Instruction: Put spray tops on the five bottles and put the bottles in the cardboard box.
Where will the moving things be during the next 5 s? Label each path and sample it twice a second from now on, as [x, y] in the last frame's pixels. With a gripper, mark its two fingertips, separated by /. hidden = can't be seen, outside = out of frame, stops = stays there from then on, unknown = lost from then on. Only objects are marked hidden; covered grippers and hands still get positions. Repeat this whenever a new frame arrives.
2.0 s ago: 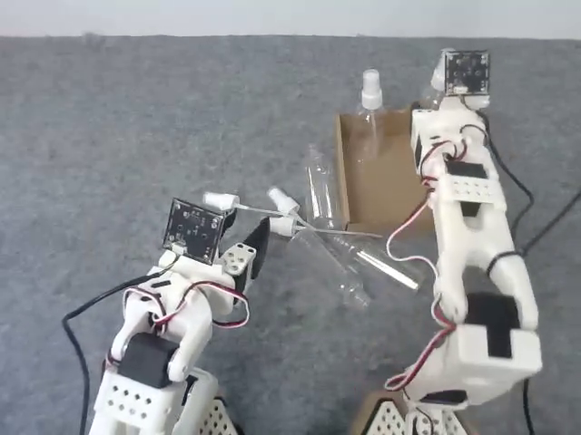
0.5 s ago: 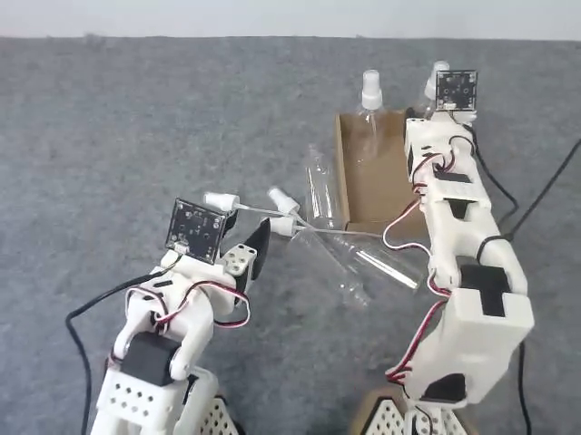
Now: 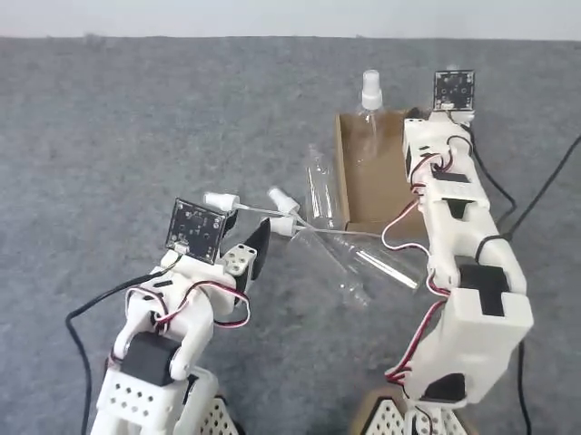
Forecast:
clear plastic bottle: [380, 263] [380, 263] [380, 263] [380, 263] hidden hidden [380, 263] [380, 263] [384, 262] [415, 262] [495, 276]
clear plastic bottle: [329, 266] [329, 266] [329, 266] [329, 266] [325, 265] [319, 264] stops
right gripper: [414, 108]/[457, 115] [417, 91]/[460, 99] [425, 90]/[468, 96] [416, 149]/[456, 140] [391, 215]/[426, 194] [364, 263]/[395, 237] [359, 279]/[388, 251] [365, 275]/[392, 247] [369, 272]/[391, 247] [401, 271]/[421, 248] [481, 285]/[503, 265]

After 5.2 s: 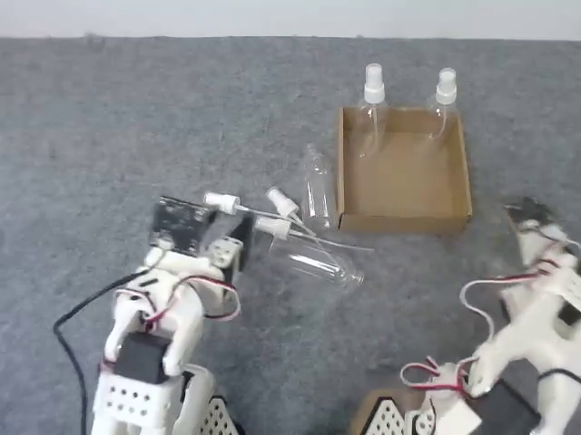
clear plastic bottle: [536, 285] [563, 335] [573, 343] [573, 341] [572, 339] [572, 337] [567, 320] [563, 304] [554, 291] [540, 283] hidden
white spray top with tube: [235, 205] [235, 205] [236, 206] [223, 214] [209, 222] [196, 230] [198, 253] [200, 276] [203, 289] [205, 290] [211, 291]
left gripper: [218, 208]/[252, 214] [198, 206]/[230, 209] [203, 205]/[226, 181] [200, 209]/[221, 194] [196, 213]/[215, 206] [192, 217]/[210, 218] [195, 237]/[212, 240] [198, 257]/[215, 262] [201, 267]/[218, 273] [205, 264]/[221, 270] [212, 265]/[228, 272]
right gripper: [521, 294]/[545, 275] [548, 334]/[576, 322] [558, 343]/[579, 332] [558, 341]/[579, 330] [557, 339]/[579, 329] [556, 337]/[579, 327] [550, 320]/[576, 310] [544, 302]/[572, 294] [532, 291]/[564, 283] [513, 290]/[547, 280] [508, 264]/[542, 264]

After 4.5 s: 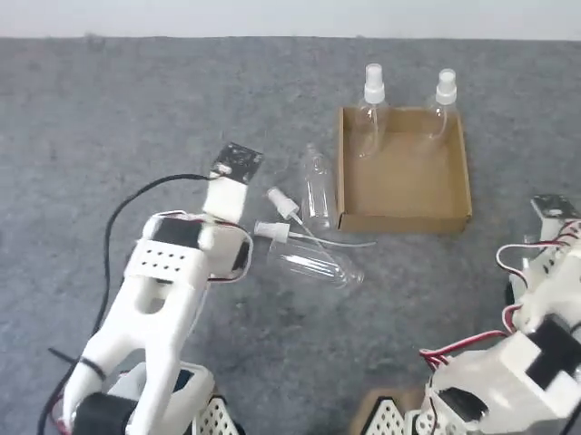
clear plastic bottle: [540, 283] hidden hidden hidden hidden hidden [299, 258] [290, 256] [276, 253] stops
white spray top with tube: [205, 290] [211, 291] [213, 291] [213, 293] [201, 267] [180, 224] [160, 180] [156, 152] [164, 134] [195, 145] [237, 190]
left gripper: [205, 264]/[221, 270] [212, 265]/[228, 272] [214, 266]/[231, 273] [214, 267]/[231, 274] [197, 241]/[217, 246] [169, 196]/[194, 197] [141, 151]/[172, 148] [128, 121]/[159, 114] [125, 101]/[153, 90] [161, 117]/[189, 104] [221, 167]/[246, 162]
right gripper: [513, 290]/[547, 280] [508, 264]/[542, 264] [506, 255]/[538, 259] [502, 259]/[534, 263] [455, 260]/[487, 258] [379, 259]/[412, 246] [304, 258]/[337, 234] [261, 257]/[295, 226] [241, 256]/[275, 221] [242, 256]/[276, 222] [247, 264]/[281, 229]

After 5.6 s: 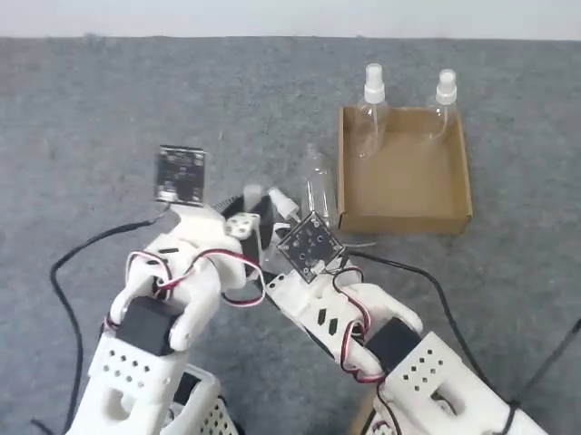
clear plastic bottle: [281, 258] [290, 245] [289, 245] [288, 245] [288, 245] [287, 245] [294, 241] [311, 228] [310, 184] [277, 184] [294, 204]
white spray top with tube: [257, 214] [267, 203] [271, 204] [274, 205] [276, 206] [274, 207] [282, 202] [301, 185] [303, 134] [265, 136] [290, 160]
left gripper: [242, 195]/[268, 195] [249, 197]/[288, 202] [232, 179]/[271, 183] [216, 160]/[255, 163] [219, 160]/[261, 165] [218, 148]/[260, 153] [219, 167]/[260, 172] [192, 183]/[235, 187] [231, 208]/[272, 219] [239, 208]/[292, 238] [241, 208]/[297, 239]
right gripper: [249, 265]/[282, 230] [265, 245]/[300, 217] [262, 243]/[299, 217] [260, 241]/[298, 216] [259, 241]/[298, 216] [259, 243]/[297, 217] [265, 238]/[304, 213] [282, 220]/[325, 199] [282, 172]/[326, 156] [251, 179]/[291, 160] [266, 192]/[308, 176]

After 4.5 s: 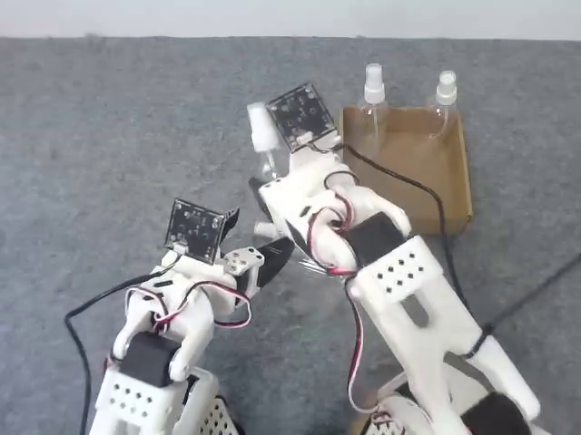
clear plastic bottle: [277, 184] [294, 204] [359, 175] [392, 156] [381, 158] [371, 161] stops
white spray top with tube: [265, 136] [290, 160] [361, 134] [398, 117] [388, 121] [377, 125] [374, 127] [373, 128] [375, 128] stops
right gripper: [251, 179]/[291, 160] [266, 192]/[308, 176] [335, 158]/[377, 148] [372, 135]/[413, 130] [364, 139]/[402, 134] [356, 142]/[391, 138] [353, 144]/[387, 139] [352, 145]/[387, 140] [352, 146]/[389, 141] [352, 146]/[393, 143] [351, 153]/[395, 147]

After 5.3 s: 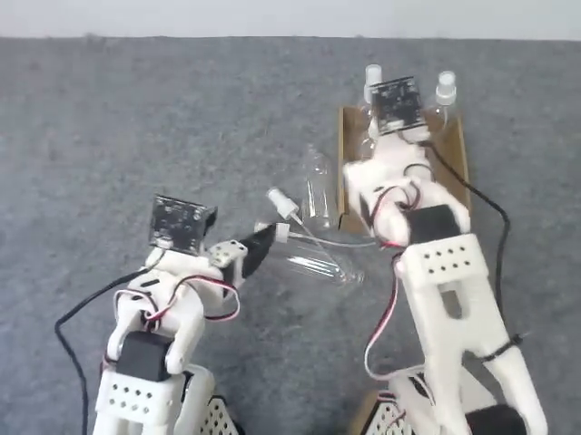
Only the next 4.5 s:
clear plastic bottle: [315, 263] [315, 263] [304, 254] [296, 249] [296, 255] [298, 265] [299, 269] [304, 264] [310, 259] [311, 260]
left gripper: [217, 207]/[276, 224] [175, 197]/[227, 198] [175, 197]/[227, 198] [175, 197]/[227, 198] [175, 197]/[227, 198] [181, 197]/[232, 202] [199, 230]/[243, 237] [251, 267]/[286, 276] [275, 272]/[308, 283] [233, 246]/[265, 255]
right gripper: [350, 162]/[394, 153] [294, 251]/[333, 245] [288, 254]/[323, 259] [282, 249]/[316, 263] [287, 250]/[318, 264] [323, 249]/[355, 254] [418, 261]/[450, 260] [472, 275]/[502, 272] [476, 279]/[505, 275] [476, 279]/[505, 275]

